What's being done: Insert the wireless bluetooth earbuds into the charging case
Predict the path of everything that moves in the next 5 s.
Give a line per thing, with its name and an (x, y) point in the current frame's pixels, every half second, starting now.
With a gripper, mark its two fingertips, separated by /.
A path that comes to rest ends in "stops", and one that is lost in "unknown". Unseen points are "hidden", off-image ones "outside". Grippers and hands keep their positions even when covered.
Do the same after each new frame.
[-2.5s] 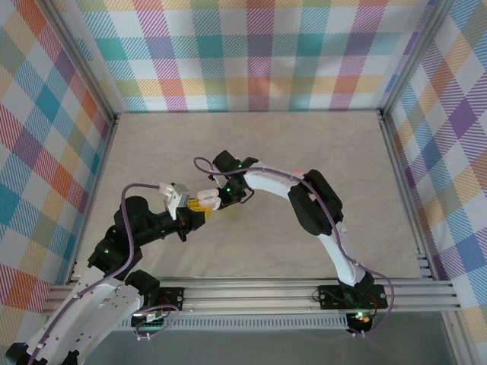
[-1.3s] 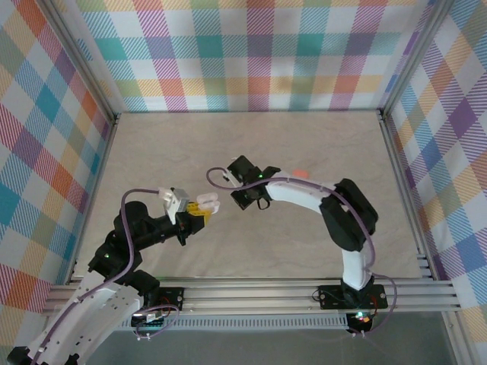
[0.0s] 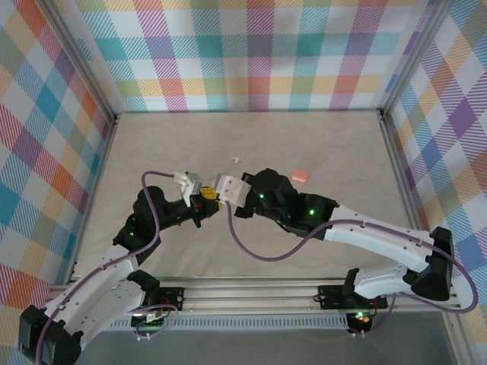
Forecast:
robot's right gripper: (225, 186)/(225, 185) (220, 183)/(220, 182) (221, 182)/(221, 182) (223, 184)/(224, 184) (222, 188)/(223, 186) (222, 196)/(224, 188) (227, 202)/(231, 192) (227, 187)/(230, 180) (223, 191)/(228, 184) (221, 194)/(225, 188) (219, 195)/(222, 191)

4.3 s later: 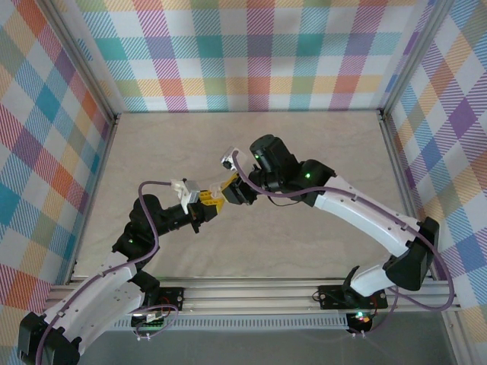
white charging case: (218, 191) (218, 191) (219, 192) (219, 192) (220, 192) (218, 194) (215, 196) (215, 195) (210, 193) (206, 193) (205, 194)
white earbud: (215, 189) (215, 189) (215, 189) (215, 190) (215, 190) (213, 191) (210, 193) (210, 193) (206, 191) (202, 191) (201, 192)
robot's left gripper: (220, 197)/(222, 200) (221, 197)/(222, 200) (221, 199)/(223, 201) (221, 200)/(223, 203) (220, 198)/(222, 201) (216, 198)/(218, 201) (213, 203)/(215, 206) (214, 202)/(216, 204) (210, 197)/(212, 199) (205, 198)/(207, 200) (205, 200)/(207, 202)
robot's right gripper: (222, 192)/(226, 186) (220, 195)/(223, 189) (219, 195)/(221, 191) (219, 199)/(221, 192) (222, 201)/(226, 191) (232, 167)/(239, 160) (228, 164)/(238, 162) (223, 161)/(234, 160) (228, 158)/(239, 157) (228, 155)/(239, 154) (231, 160)/(237, 159)

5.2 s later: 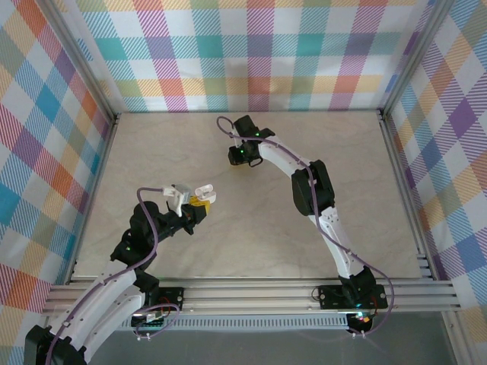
white earbud: hidden hidden (243, 175) hidden hidden (256, 208) stops
robot's right gripper: (232, 161)/(237, 160) (241, 174)/(244, 173) (247, 175)/(249, 173) (256, 204)/(258, 200) (253, 191)/(262, 185) (254, 204)/(264, 207) (251, 205)/(261, 209) (247, 199)/(258, 201) (250, 200)/(261, 200) stops

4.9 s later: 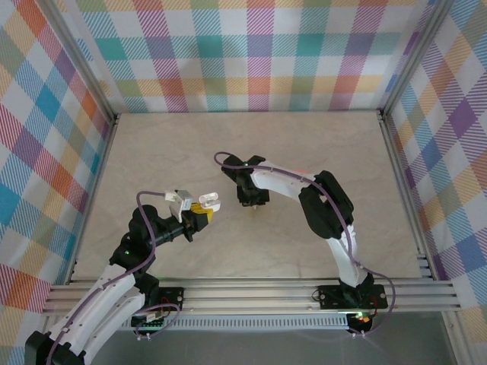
white charging case: (210, 202) (210, 202) (210, 201) (209, 199) (210, 193) (210, 190) (211, 189) (213, 190) stops
white earbud: (205, 200) (205, 200) (205, 200) (204, 197) (205, 192) (204, 188) (205, 187) (207, 188) stops
white earbud: (255, 205) (253, 204) (253, 203) hidden (217, 168) (212, 173) (208, 182) (210, 184) (216, 182) stops
robot's left gripper: (209, 208)/(211, 210) (209, 208)/(211, 210) (209, 208)/(211, 210) (208, 205)/(210, 207) (210, 199)/(212, 202) (210, 194)/(211, 196) (212, 194)/(213, 196) (214, 196)/(215, 198) stops
robot's right gripper: (252, 203)/(258, 202) (254, 201)/(259, 201) (258, 200)/(258, 200) (249, 180)/(250, 180) (228, 165)/(228, 165) (214, 176)/(214, 176) (212, 183)/(212, 183) (215, 184)/(215, 183) (221, 181)/(221, 181) stops

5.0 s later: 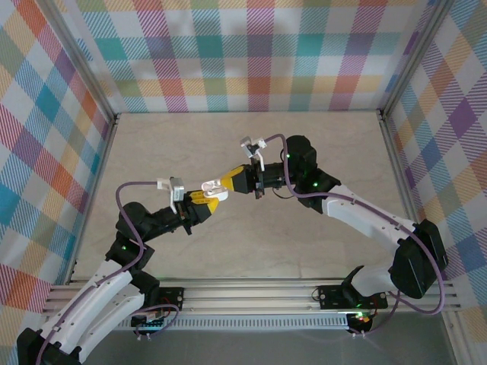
robot's right gripper: (223, 182)/(223, 182) (220, 182)/(220, 182) (220, 185)/(220, 184) (222, 191)/(223, 186) (226, 188)/(230, 182) (224, 191)/(230, 182) (219, 189)/(228, 183) (217, 194)/(228, 189) (213, 194)/(224, 189) (218, 194)/(221, 192) (220, 196)/(223, 194)

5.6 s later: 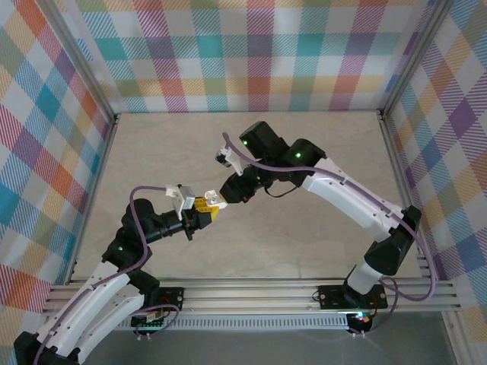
robot's right gripper: (222, 196)/(225, 193) (224, 201)/(225, 198) (224, 202)/(226, 196) (223, 200)/(228, 189) (220, 196)/(231, 184) (214, 196)/(224, 186) (217, 194)/(221, 190) (220, 199)/(222, 196) (219, 203)/(223, 195) (233, 168)/(240, 162) (219, 184)/(224, 181)

